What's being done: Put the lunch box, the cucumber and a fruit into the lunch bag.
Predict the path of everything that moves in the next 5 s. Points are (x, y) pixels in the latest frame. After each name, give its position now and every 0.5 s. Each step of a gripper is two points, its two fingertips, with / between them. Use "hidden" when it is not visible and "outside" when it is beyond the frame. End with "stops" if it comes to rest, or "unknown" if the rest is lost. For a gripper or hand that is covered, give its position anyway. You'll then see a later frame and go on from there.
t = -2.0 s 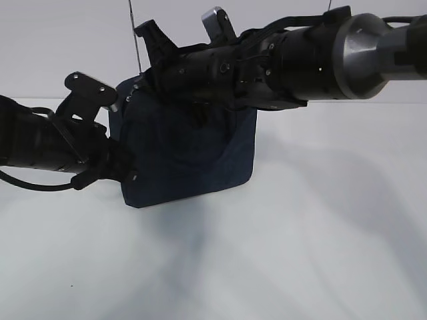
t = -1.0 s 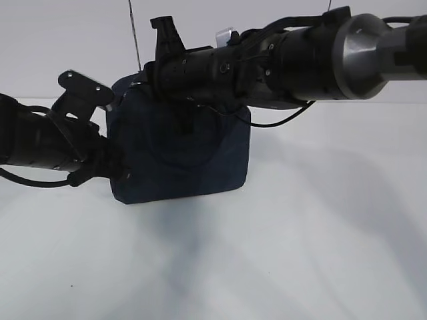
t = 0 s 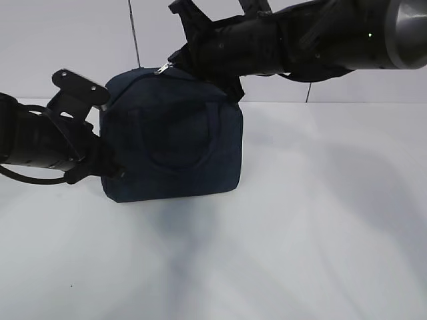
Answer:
navy lunch bag: (171, 135) (170, 135) (169, 135) (169, 134) (169, 135) (169, 136) (170, 136) (168, 135) (164, 135) (161, 136) (160, 137)
robot's left gripper: (113, 156)/(114, 157) (111, 156)/(112, 157) (110, 156)/(111, 157) (110, 156)/(111, 157) (108, 156)/(109, 157) (108, 156)/(108, 156) (109, 156)/(110, 157) (110, 156)/(110, 157) (97, 123)/(110, 130) (71, 70)/(92, 76) (99, 57)/(118, 60)
robot's right gripper: (172, 56)/(173, 57) (187, 57)/(188, 58) (214, 53)/(215, 54) (237, 63)/(238, 64) (250, 95)/(251, 96) (248, 128)/(249, 128) (250, 129)/(250, 130) (238, 116)/(244, 120) (216, 76)/(229, 88) (212, 55)/(225, 63) (215, 50)/(226, 47)

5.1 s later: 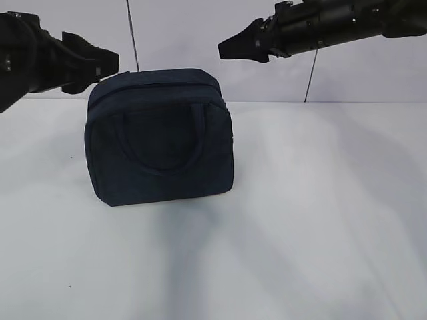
robot's left gripper: (101, 58)/(120, 61) (89, 58)/(109, 62) (85, 57)/(105, 62) (77, 57)/(97, 61) (55, 25)/(77, 27) outside outside outside outside (9, 1)/outside (32, 28)/(55, 29)
robot's right gripper: (217, 49)/(229, 44) (297, 13)/outside (351, 69)/(374, 60) outside outside outside outside stops

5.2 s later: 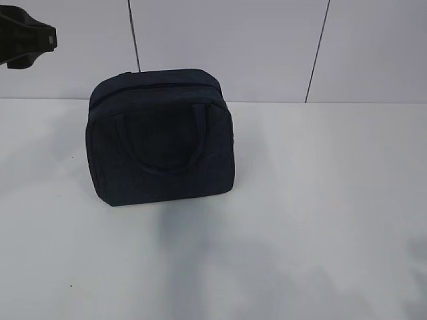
robot's left gripper: (35, 33)/(59, 33) (39, 25)/(61, 26) (55, 40)/(75, 40) outside outside stops

